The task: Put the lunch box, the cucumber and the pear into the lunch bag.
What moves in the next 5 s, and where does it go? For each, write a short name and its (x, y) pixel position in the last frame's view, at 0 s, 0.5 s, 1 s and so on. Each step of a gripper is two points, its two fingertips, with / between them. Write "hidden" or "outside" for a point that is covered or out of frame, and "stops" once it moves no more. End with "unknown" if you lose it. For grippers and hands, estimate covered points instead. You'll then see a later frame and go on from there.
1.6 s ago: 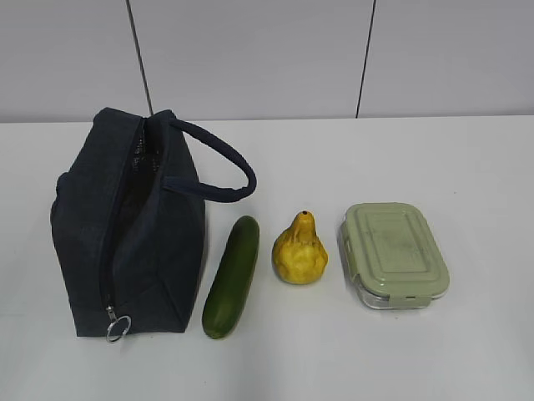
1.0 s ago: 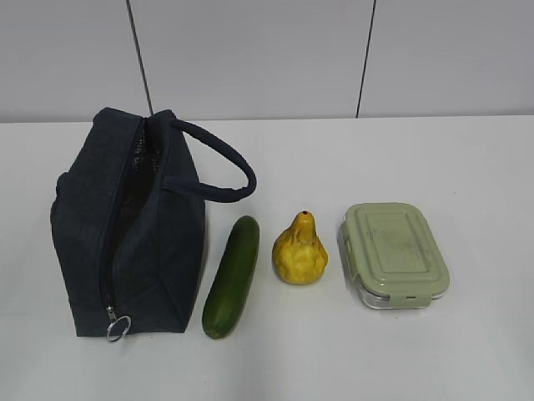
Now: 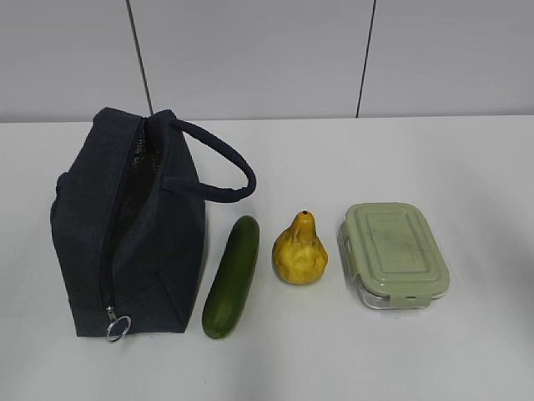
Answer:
robot's right gripper: outside (518, 129)/outside (461, 136)/(492, 148) (452, 174)/(476, 190) (435, 230)/(464, 250) (412, 211)/(436, 236) (426, 242)/(452, 261) (422, 238)/(445, 256) (415, 230)/(437, 247) (414, 230)/(435, 247) (400, 246)/(421, 262)

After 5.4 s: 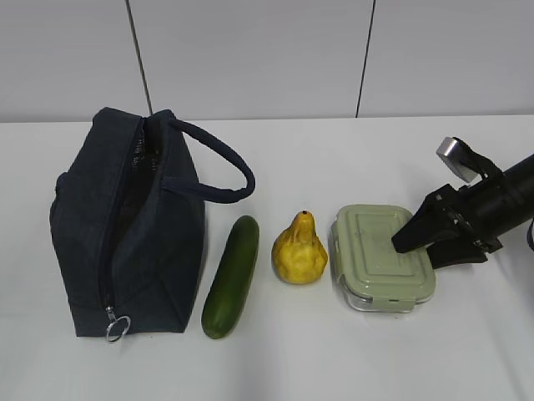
robot's left gripper: outside outside outside outside outside outside outside outside outside outside (27, 168)/(43, 157)
robot's right gripper: (398, 248)/(420, 263) (393, 239)/(414, 256) (391, 248)/(412, 267) (392, 247)/(409, 264) stops

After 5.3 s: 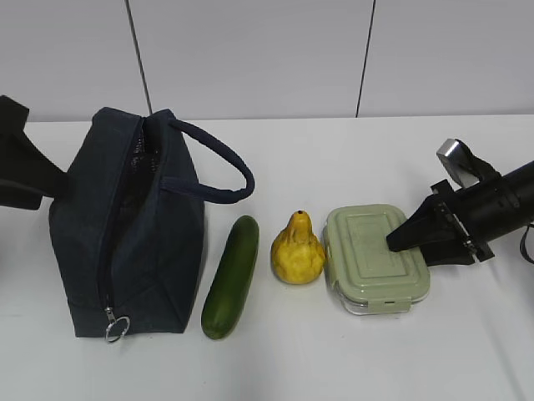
dark blue lunch bag: (129, 224) (134, 224) (151, 217) (160, 213) (160, 212) (160, 212) (157, 213) (159, 213) (164, 211) stops
green-lidded lunch box: (376, 258) (376, 258) (376, 258) (378, 255) (380, 248) (380, 242) (379, 219) (379, 203) (378, 180) (350, 151) (304, 108)
robot's left gripper: (47, 195)/(64, 186) (83, 229)/(96, 225) (107, 207)/(107, 206) (133, 203)/(133, 203) (134, 199)/(134, 199) (133, 199)/(133, 199) (138, 207)/(138, 207) (145, 205)/(145, 205) (147, 196)/(147, 196) (148, 192)/(148, 192) (148, 191)/(148, 191)
robot's right gripper: (393, 249)/(407, 263) (393, 249)/(407, 262) (392, 247)/(406, 261) (392, 246)/(406, 259) (396, 237)/(411, 250) (395, 232)/(409, 245) (395, 210)/(409, 223) (393, 197)/(407, 211) (397, 173)/(411, 188) (386, 141)/(398, 160) (330, 94)/(341, 115)

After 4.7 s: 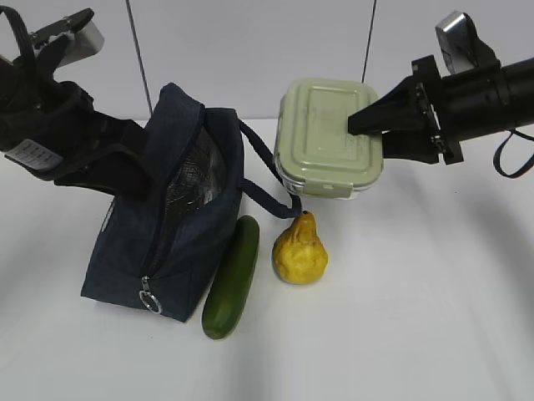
green cucumber: (231, 277) (231, 277) (231, 277) (231, 277) (231, 277) (231, 277) (231, 277) (231, 277) (232, 277) (249, 281) (250, 284)
yellow pear: (300, 251) (300, 251) (300, 251) (299, 250) (291, 242) (293, 244) (292, 245) (292, 246) (293, 245) (299, 241) (298, 244)
green-lidded lunch box: (329, 139) (285, 84) (233, 103) (250, 149) (260, 173) (255, 179) (226, 177) (195, 188) (180, 187) (180, 193) (179, 204)
robot's left gripper: (148, 191)/(148, 191) (148, 191)/(148, 191) (148, 190)/(149, 190) (153, 187)/(154, 187) (169, 174)/(169, 174) (175, 169)/(175, 169) (181, 164)/(181, 164) (184, 159)/(184, 159) (193, 152)/(193, 152) (192, 155)/(192, 155) (177, 170)/(177, 170)
robot's right gripper: (355, 131)/(367, 150) (310, 73)/(321, 95) (262, 88)/(276, 110) (270, 129)/(287, 145) (278, 159)/(296, 172) (276, 163)/(294, 176) (238, 157)/(259, 168) (206, 184)/(227, 195) (190, 184)/(212, 194) (192, 184)/(216, 193) (244, 173)/(269, 169)

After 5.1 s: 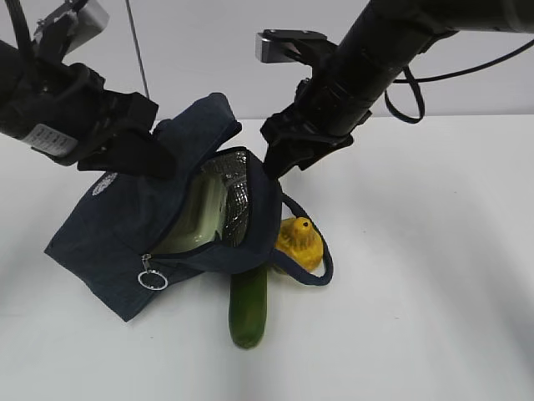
dark blue lunch bag: (169, 211) (157, 214) (151, 216) stops
green cucumber: (249, 285) (249, 285) (249, 286) (249, 286) (248, 287) (243, 290) (238, 290) stops
yellow pear: (297, 245) (293, 249) (291, 251) (291, 251) (291, 250) (287, 244) (279, 229) (246, 198) (207, 191) (173, 202) (167, 204)
green-lidded lunch box: (179, 207) (171, 215) (168, 217) (168, 217) (168, 217) (167, 218) stops
robot's left gripper: (173, 170)/(173, 170) (133, 186)/(133, 186) (117, 196)/(117, 196) stops
robot's right gripper: (268, 174)/(293, 166) (303, 193)/(328, 182) (287, 207)/(319, 190) (279, 237)/(307, 220) (277, 247)/(303, 231) (283, 244)/(298, 234) (285, 212)/(302, 203) (254, 189)/(272, 183) (205, 167)/(224, 166) (173, 175)/(193, 179) (203, 179)/(233, 184)

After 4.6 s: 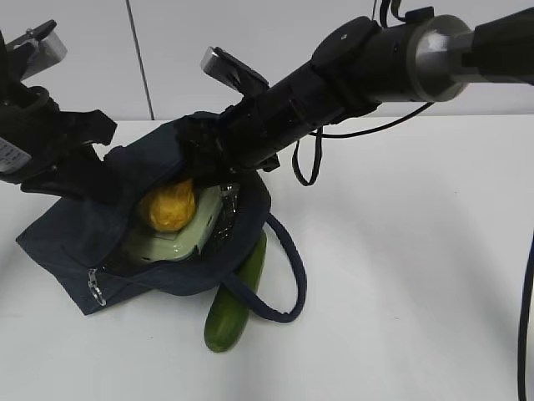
dark blue lunch bag: (149, 217) (149, 217) (150, 217) (149, 217) (143, 213) (143, 203) (145, 200) (148, 199) (148, 195) (146, 188) (144, 181)
yellow pear: (169, 203) (167, 204) (166, 206) (164, 206) (155, 203) (152, 200) (154, 201) (156, 204) (156, 201) (155, 194) (154, 188)
green-lidded lunch box: (169, 221) (169, 222) (169, 223) (169, 222) (166, 219) (165, 217) (166, 218) (167, 219) (168, 216) (168, 212) (168, 207)
robot's left gripper: (116, 197)/(116, 197) (117, 197)/(117, 197) (119, 196)/(120, 196) (120, 193)/(120, 193) (99, 188)/(100, 188) (108, 161)/(108, 161) (120, 163)/(120, 163) (119, 159)/(119, 159) (114, 126)/(114, 126) (119, 137)/(119, 137) (117, 116)/(117, 116)
robot's right gripper: (169, 174)/(192, 179) (215, 180)/(245, 183) (287, 213)/(316, 206) (325, 217)/(354, 206) (324, 217)/(353, 206) (321, 217)/(350, 207) (315, 236)/(345, 227) (313, 252)/(342, 243) (313, 269)/(342, 261) (276, 287)/(306, 280) (225, 335)/(259, 324)

